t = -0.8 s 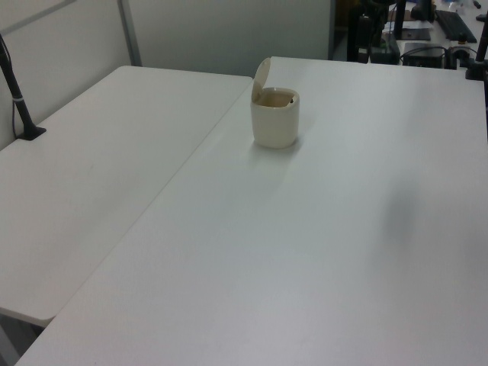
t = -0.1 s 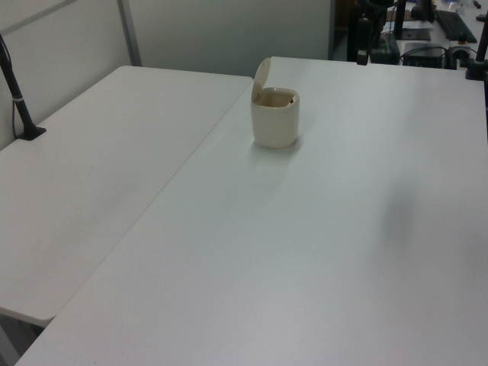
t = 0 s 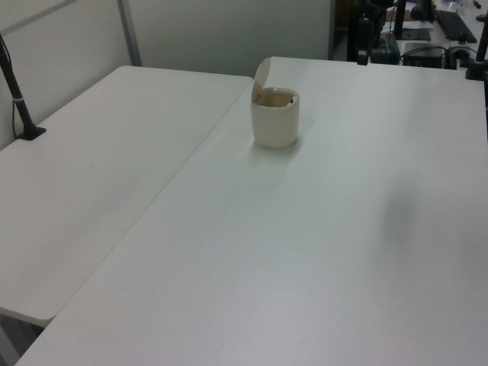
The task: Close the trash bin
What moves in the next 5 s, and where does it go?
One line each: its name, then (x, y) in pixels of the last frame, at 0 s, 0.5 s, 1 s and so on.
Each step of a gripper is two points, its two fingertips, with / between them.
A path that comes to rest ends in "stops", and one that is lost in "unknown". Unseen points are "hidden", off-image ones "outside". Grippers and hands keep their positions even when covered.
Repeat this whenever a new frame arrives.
gripper: (373, 49)/(363, 64) (349, 45)/(340, 55) (298, 30)/(298, 30) (269, 38)/(269, 37) (262, 56)/(261, 56) (267, 66)/(267, 66) (282, 85)/(282, 85) (289, 94)/(289, 94) (294, 84)/(294, 84) (347, 49)/(335, 50) (380, 44)/(365, 56)

